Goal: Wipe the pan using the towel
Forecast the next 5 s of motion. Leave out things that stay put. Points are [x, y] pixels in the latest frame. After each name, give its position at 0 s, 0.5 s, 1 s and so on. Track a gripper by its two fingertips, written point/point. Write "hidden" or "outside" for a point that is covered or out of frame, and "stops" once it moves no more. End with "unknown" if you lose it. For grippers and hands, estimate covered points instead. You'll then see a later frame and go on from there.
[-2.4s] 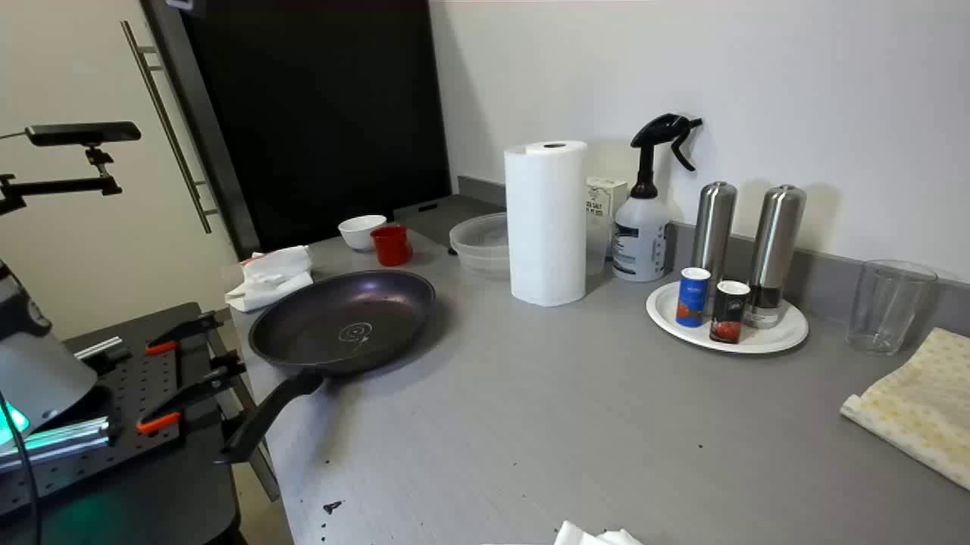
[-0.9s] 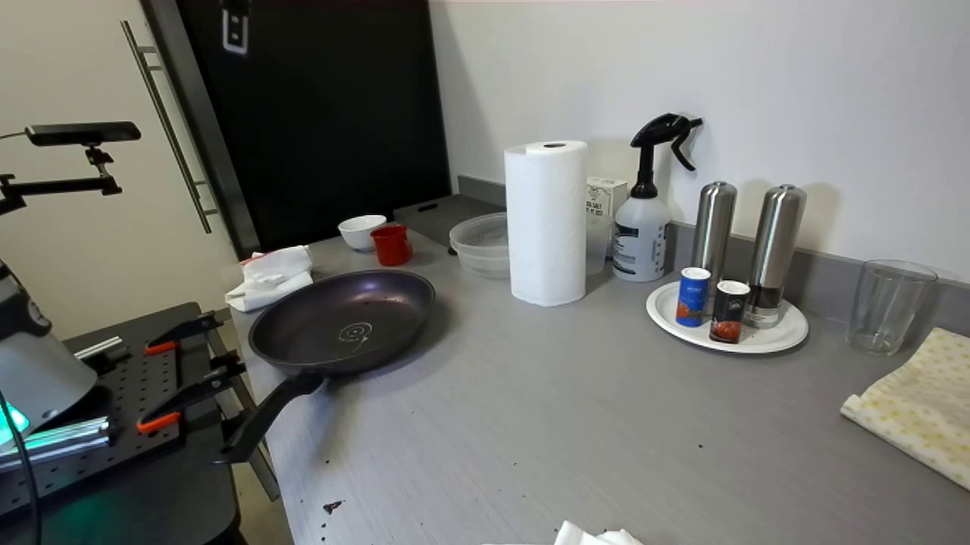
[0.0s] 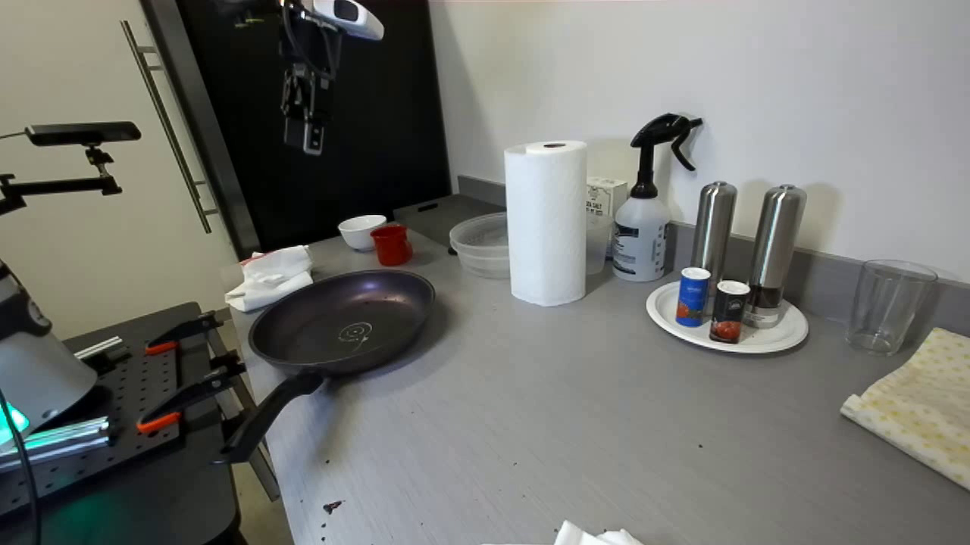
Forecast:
gripper: [313, 154]/[296, 148] [313, 205]/[291, 195] [304, 243]/[280, 232] [297, 267]/[271, 257] [291, 272]/[264, 264] [293, 269]/[266, 262] [292, 270]/[266, 263] [282, 272]/[257, 266] [271, 276]/[246, 272] [270, 280]/[246, 276] [279, 282]/[255, 278]

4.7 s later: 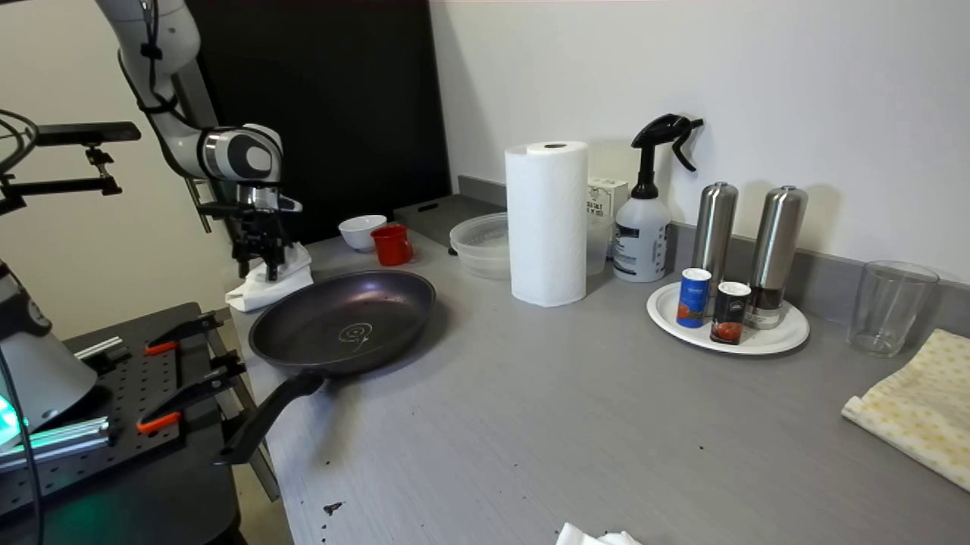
white towel with red stripes: [273, 280] [275, 279] [278, 279] [279, 277] [269, 268] [264, 250] [276, 230] [297, 217] [314, 215] [327, 231] [340, 254]
gripper: [273, 281]/[248, 277] [282, 283]/[259, 279] [282, 282]/[272, 281] [282, 280]/[276, 279] [268, 266]/[262, 265] [260, 244]/[255, 243] [271, 223]/[266, 222] [296, 209]/[290, 206] [313, 210]/[307, 207] [322, 221]/[317, 217] [336, 249]/[331, 244]

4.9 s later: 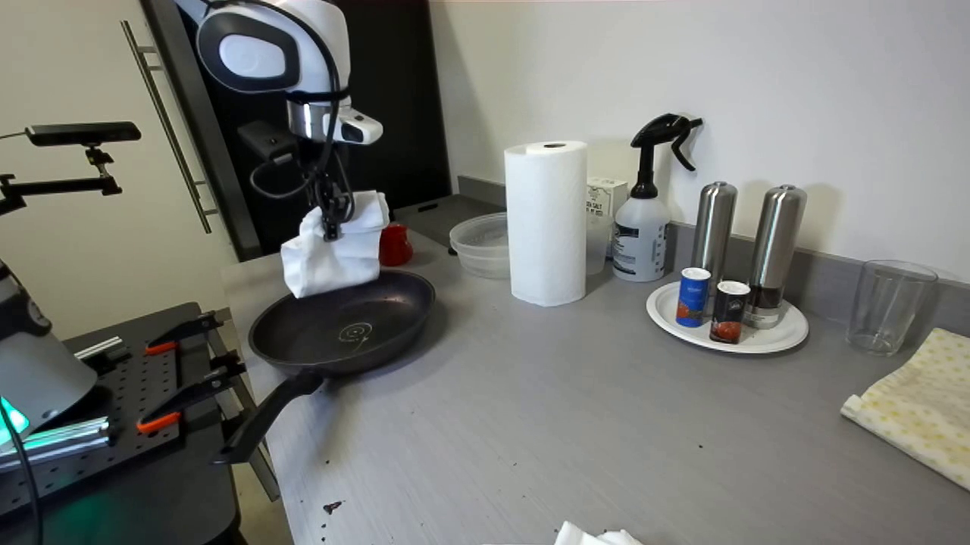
white towel with red stripes: [336, 247] [348, 274] [355, 294] [358, 301] [361, 304] [367, 306] [376, 311] [384, 316] [378, 315] [357, 308] [345, 303]
gripper: [333, 240]/[328, 235] [346, 268]/[341, 263] [352, 288]/[348, 283] [357, 306]/[352, 300] [362, 314]/[357, 308] [370, 314]/[365, 308] [390, 324]/[385, 317] [394, 338]/[389, 329] [383, 330]/[378, 323] [358, 317]/[351, 311] [348, 314]/[341, 310]

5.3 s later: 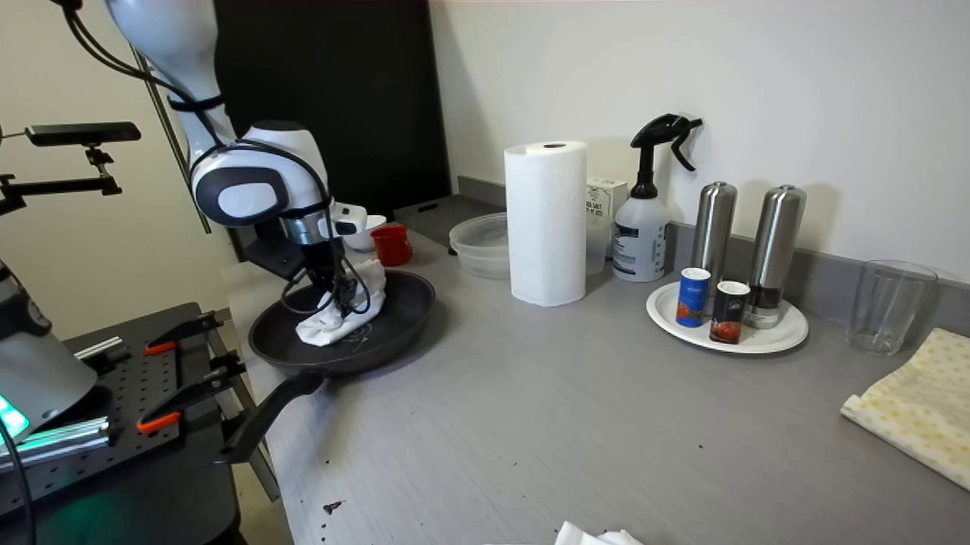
white towel with red stripes: [343, 301] [343, 311] [343, 322] [344, 329] [346, 329] [345, 320] [336, 312] [336, 311] [348, 314] [360, 318] [357, 318]
gripper: [348, 314]/[341, 310] [346, 322]/[340, 316] [349, 341]/[344, 333] [348, 358]/[344, 348] [350, 354]/[346, 345] [350, 333]/[347, 326] [337, 321]/[334, 316] [336, 317]/[331, 314] [350, 322]/[347, 317] [364, 327]/[363, 322] [366, 330]/[366, 324]

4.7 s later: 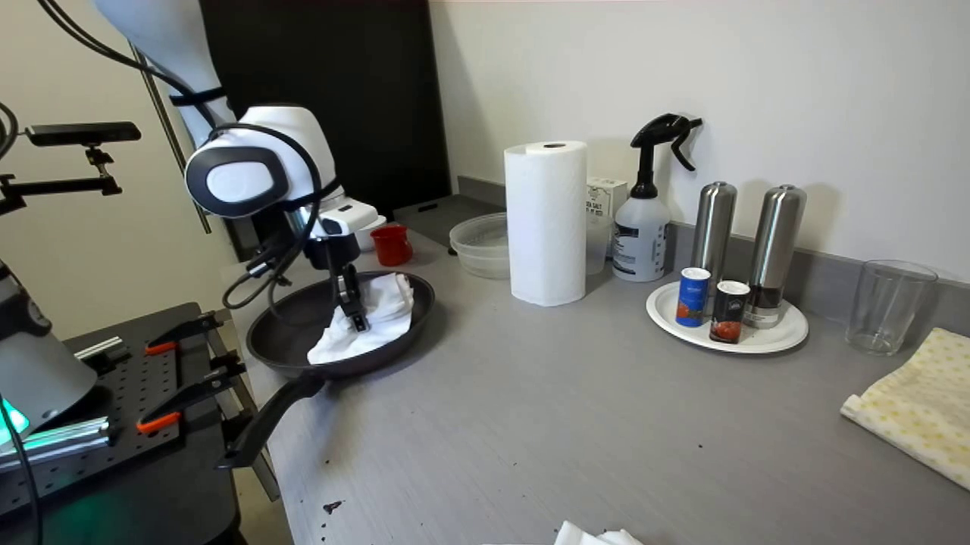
white towel with red stripes: [364, 319] [353, 317] [343, 313] [338, 298] [339, 280] [330, 261] [312, 248] [295, 241] [289, 239] [297, 245] [306, 251]
gripper: [366, 330]/[365, 324] [361, 327]/[361, 322] [342, 317]/[341, 313] [338, 299]/[335, 296] [339, 279]/[336, 276] [324, 259]/[320, 257] [299, 249]/[296, 248] [279, 244]/[277, 244] [287, 228]/[284, 229] [296, 233]/[292, 233] [304, 247]/[299, 247]

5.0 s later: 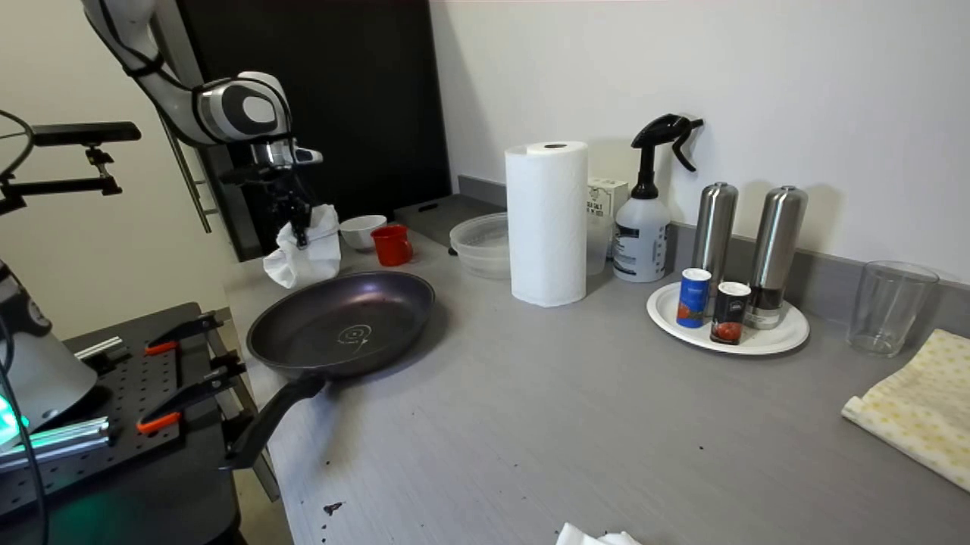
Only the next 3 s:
white towel with red stripes: [306, 251] [315, 260] [319, 265] stops
gripper: [304, 247]/[299, 247] [315, 262]/[308, 262] [322, 271]/[311, 270] [331, 268]/[305, 265] [332, 266]/[303, 263] [324, 258]/[295, 255] [308, 245]/[279, 243]

